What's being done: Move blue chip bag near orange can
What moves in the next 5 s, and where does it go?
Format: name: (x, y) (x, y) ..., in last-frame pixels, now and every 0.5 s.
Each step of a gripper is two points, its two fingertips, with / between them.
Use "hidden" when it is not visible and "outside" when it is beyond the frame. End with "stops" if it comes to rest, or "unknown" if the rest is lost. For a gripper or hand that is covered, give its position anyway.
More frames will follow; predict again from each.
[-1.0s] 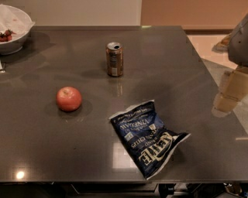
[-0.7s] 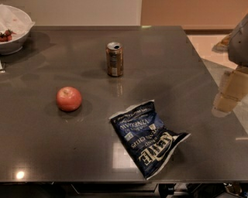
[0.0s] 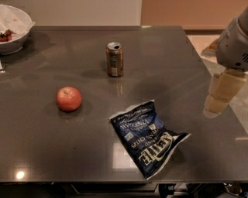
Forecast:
blue chip bag: (146, 137) (146, 137) (146, 137) (146, 137) (146, 137) (146, 137) (145, 138) (146, 136) (152, 127) (155, 103) (155, 88)
robot gripper: (210, 115)/(202, 53) (201, 128)/(189, 66) (192, 143)/(179, 80) (185, 158)/(171, 93) (182, 167)/(166, 100) (177, 171)/(163, 110) (169, 165)/(160, 124) (164, 155)/(159, 132) (164, 139)/(163, 127) (164, 114)/(164, 102) (160, 96)/(162, 86)

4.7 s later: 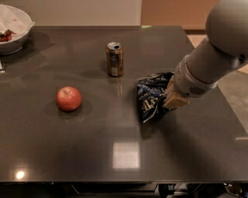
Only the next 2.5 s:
blue chip bag: (156, 96) (154, 84) (150, 76) (145, 72) (143, 71) (141, 71)
robot gripper: (164, 106)/(165, 94) (159, 92)/(161, 82) (154, 83)/(156, 74) (149, 76)/(151, 67) (145, 76)/(147, 62) (143, 78)/(144, 58)

